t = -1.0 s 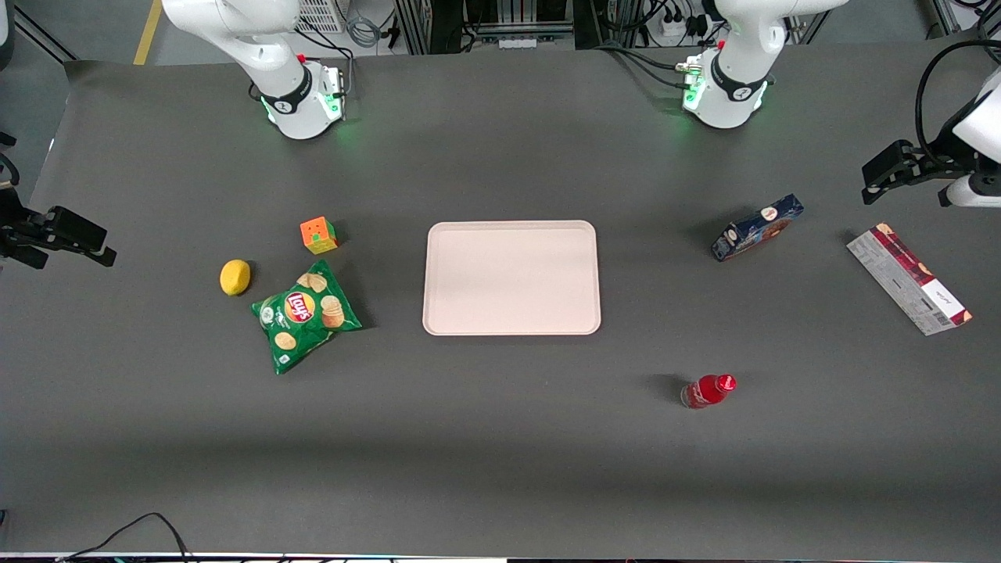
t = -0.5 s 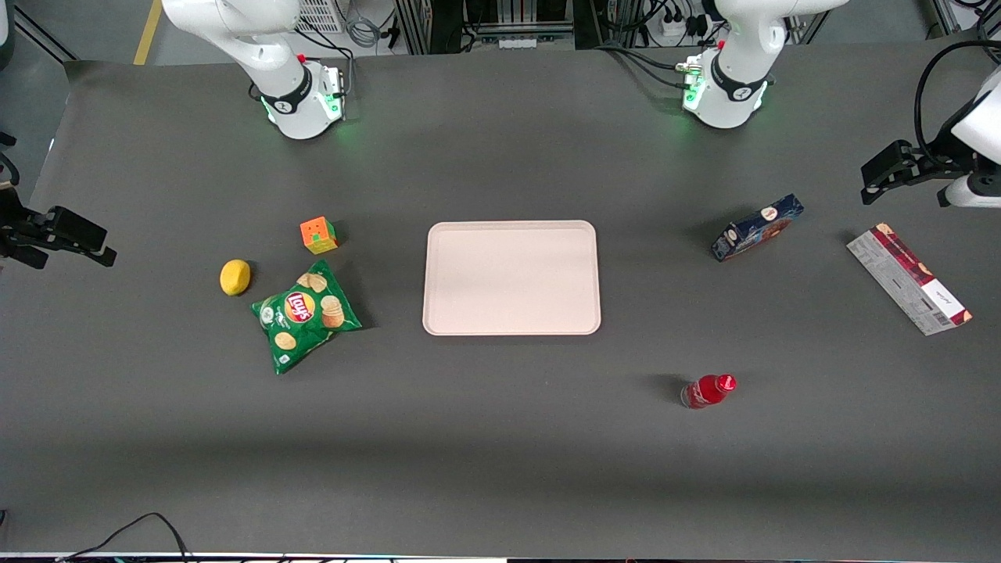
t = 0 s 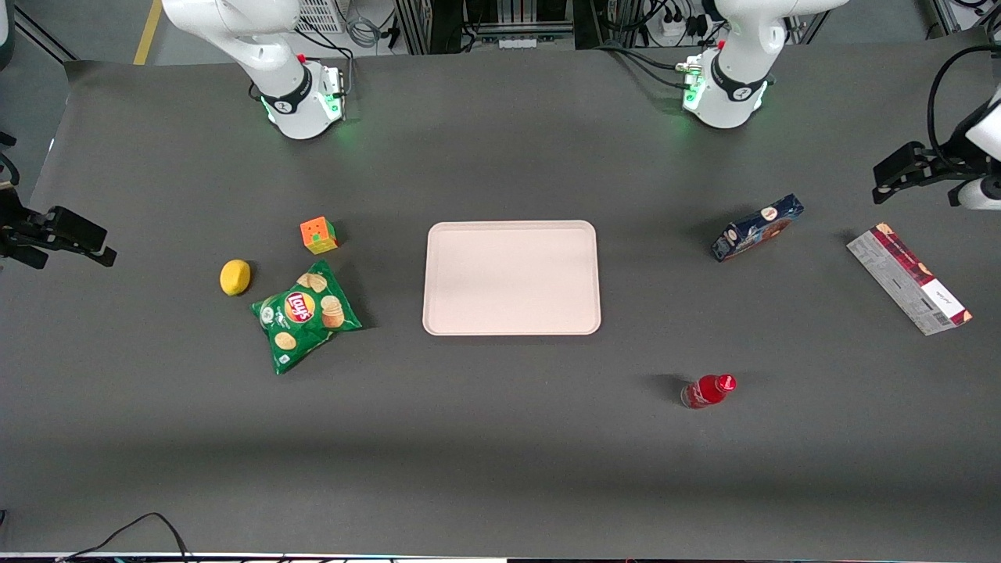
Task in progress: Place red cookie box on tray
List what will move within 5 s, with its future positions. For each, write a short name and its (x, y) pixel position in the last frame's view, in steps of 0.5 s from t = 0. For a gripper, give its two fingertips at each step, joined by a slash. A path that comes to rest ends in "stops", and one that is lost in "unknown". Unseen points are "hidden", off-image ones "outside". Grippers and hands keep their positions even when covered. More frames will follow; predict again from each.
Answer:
gripper: (875, 199)/(945, 200) (913, 195)/(982, 218) (949, 219)/(983, 268) (970, 226)/(962, 270) (964, 230)/(947, 266) (927, 253)/(912, 286) (925, 253)/(911, 286) (913, 256)/(901, 288) (908, 264)/(899, 286) (908, 276)/(904, 285) (920, 278)/(919, 288)

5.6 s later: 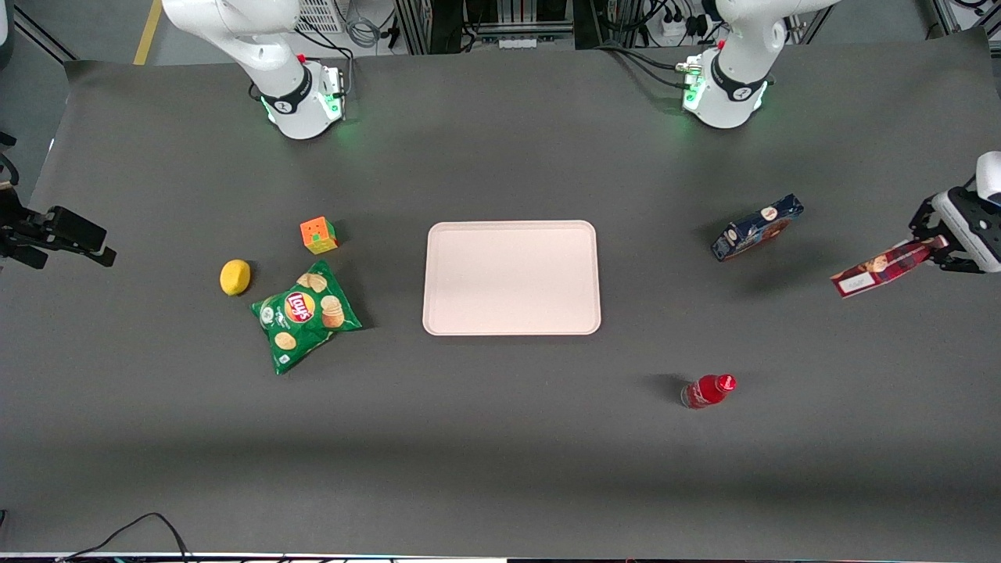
red cookie box: (890, 266) (798, 248) (677, 240) (603, 241) (593, 254) (583, 267) stops
gripper: (902, 250)/(910, 262) (803, 239)/(816, 249) (658, 228)/(672, 232) (586, 240)/(600, 241) (563, 264)/(576, 265) (573, 265)/(585, 266) (569, 264)/(581, 265) (566, 269)/(594, 269) (562, 276)/(605, 275) (654, 281)/(708, 283) (801, 250)/(866, 251)

